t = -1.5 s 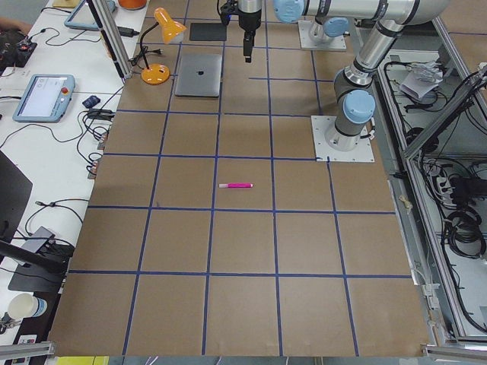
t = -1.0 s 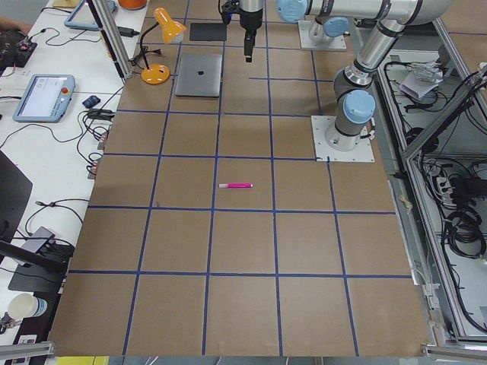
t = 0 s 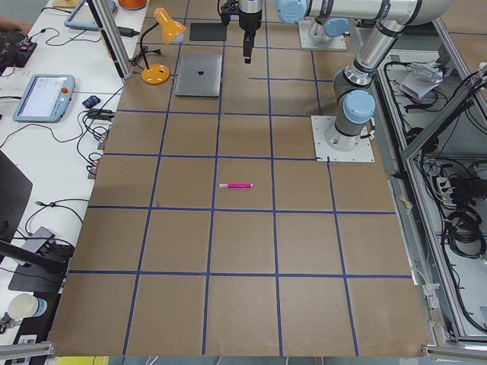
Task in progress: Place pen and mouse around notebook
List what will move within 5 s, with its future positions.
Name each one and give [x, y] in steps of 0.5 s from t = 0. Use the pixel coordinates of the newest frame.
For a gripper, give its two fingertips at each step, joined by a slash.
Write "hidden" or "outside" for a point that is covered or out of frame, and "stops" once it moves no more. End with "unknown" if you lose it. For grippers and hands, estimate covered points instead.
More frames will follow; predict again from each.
right gripper: [247, 63]/[247, 58] [245, 70]/[245, 65] [243, 77]/[243, 72] [241, 84]/[241, 79] [243, 117]/[243, 112] [245, 144]/[246, 138] [249, 158]/[249, 152] [253, 173]/[253, 166] [250, 181]/[250, 174] [246, 189]/[246, 182] [242, 192]/[242, 184]
left gripper: outside outside outside outside outside outside outside [245, 9]/[245, 3] [237, 7]/[237, 2] [229, 4]/[229, 0] [221, 10]/[221, 7]

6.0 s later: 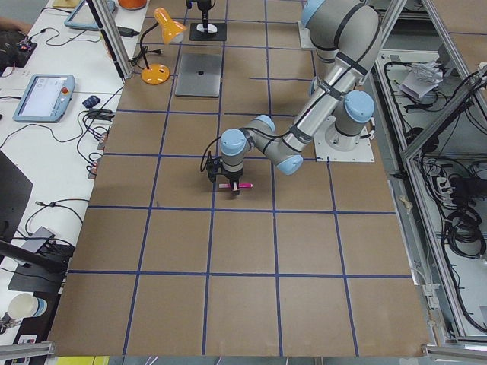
pink pen: [236, 186] [235, 184] [234, 184] [233, 184] [233, 182] [230, 172] [223, 146] [219, 118] [220, 89] [226, 81] [231, 73]
right gripper: [236, 194]/[236, 185] [235, 191]/[235, 183] [233, 190]/[233, 183] [232, 189]/[232, 183] [231, 188]/[231, 182] [229, 178]/[229, 171] [223, 152]/[221, 146] [221, 123]/[218, 118] [223, 93]/[219, 90] [228, 84]/[224, 82] [233, 76]/[229, 74]
left gripper: [205, 32]/[205, 26] [206, 32]/[206, 26] [206, 26]/[206, 20] [206, 17]/[206, 12] outside outside outside outside outside outside outside

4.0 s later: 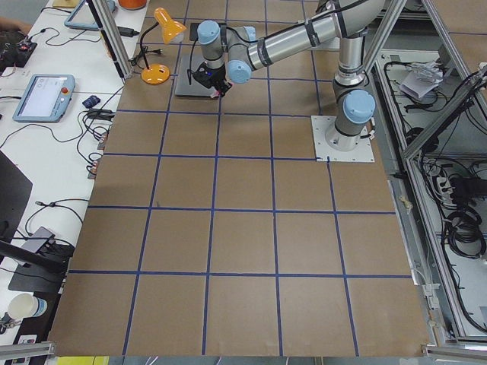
pink pen: [220, 90] [225, 82] [231, 74] [236, 69] [238, 72] [240, 75] stops
right gripper: [223, 94]/[219, 90] [228, 85]/[224, 83] [233, 76]/[229, 75] [237, 70]/[233, 69] [238, 69]/[232, 68] [239, 67]/[231, 67] [235, 68]/[228, 66] [228, 70]/[225, 67] [221, 73]/[221, 68] [225, 73]/[225, 67] [232, 72]/[232, 67]

